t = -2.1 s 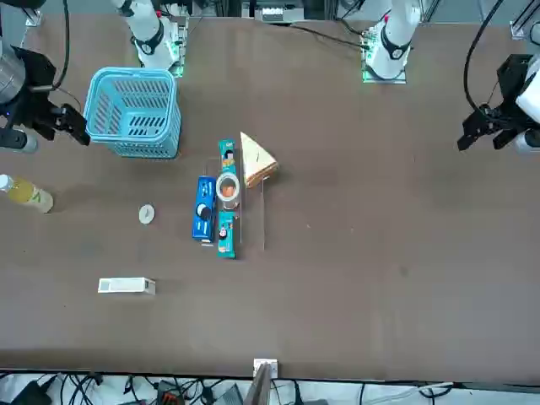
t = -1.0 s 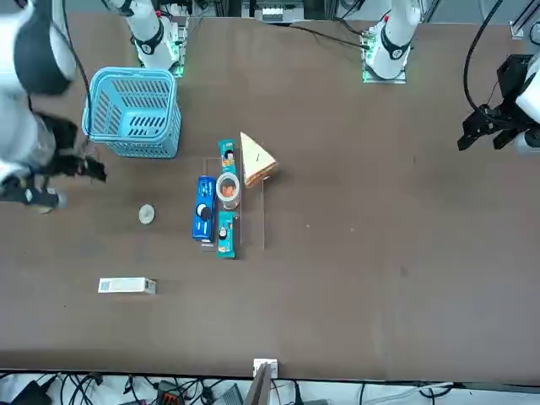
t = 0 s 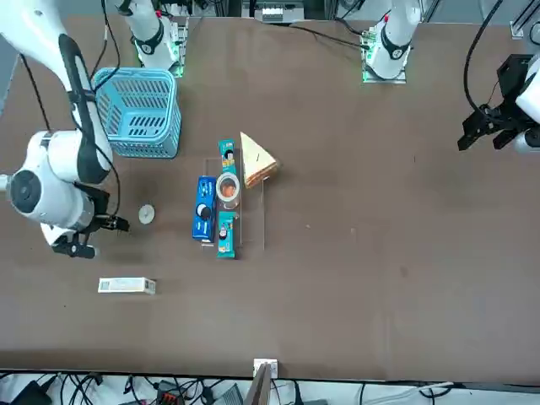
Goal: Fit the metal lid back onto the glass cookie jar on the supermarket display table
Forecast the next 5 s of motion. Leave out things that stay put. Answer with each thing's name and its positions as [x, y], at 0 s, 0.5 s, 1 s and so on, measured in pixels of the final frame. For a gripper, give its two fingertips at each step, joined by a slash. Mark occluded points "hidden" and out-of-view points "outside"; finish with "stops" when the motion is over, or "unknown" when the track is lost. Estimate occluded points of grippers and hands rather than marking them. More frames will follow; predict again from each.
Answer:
round metal jar lid: [147, 214] [147, 214] [147, 214] [147, 214] [147, 214] [147, 214] [147, 214] [147, 215] [146, 215] [139, 216] [138, 205]
left gripper: [127, 230]/[127, 223] [139, 224]/[140, 214] [148, 217]/[149, 207] [151, 215]/[152, 205] [153, 214]/[153, 204] [153, 213]/[153, 203] [153, 214]/[154, 204] [152, 215]/[153, 205] [151, 216]/[151, 206] [143, 216]/[145, 206] [143, 206]/[145, 195]

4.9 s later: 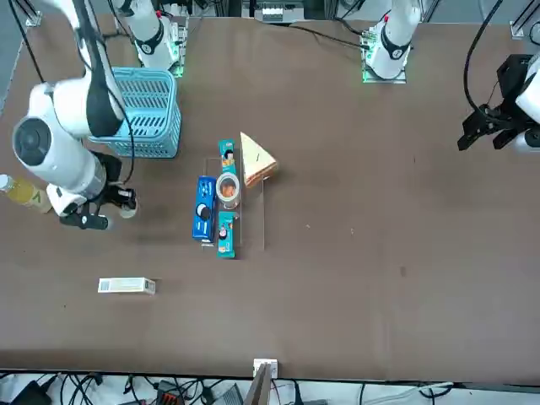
round metal jar lid: [128, 208] [166, 197] [210, 191] [228, 192] [230, 190] [229, 187] stops
left gripper: [133, 208]/[135, 197] [171, 197]/[175, 186] [215, 192]/[220, 182] [231, 195]/[238, 186] stops

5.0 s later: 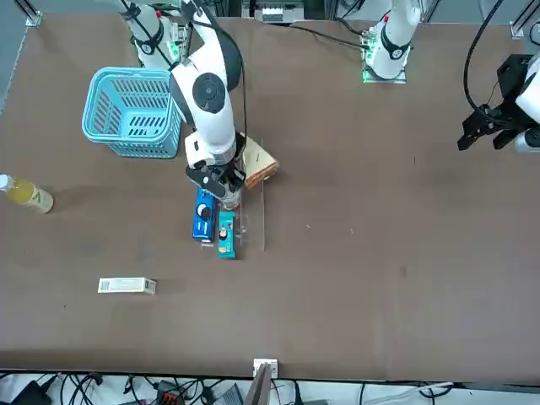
left gripper: [233, 192]/[240, 182] [233, 191]/[239, 182] [232, 191]/[239, 182] [232, 191]/[239, 181] [232, 191]/[239, 180] [214, 189]/[222, 175] [160, 174]/[165, 161] [104, 135]/[107, 123] [88, 110]/[90, 102] [88, 123]/[91, 116] [85, 130]/[87, 123]

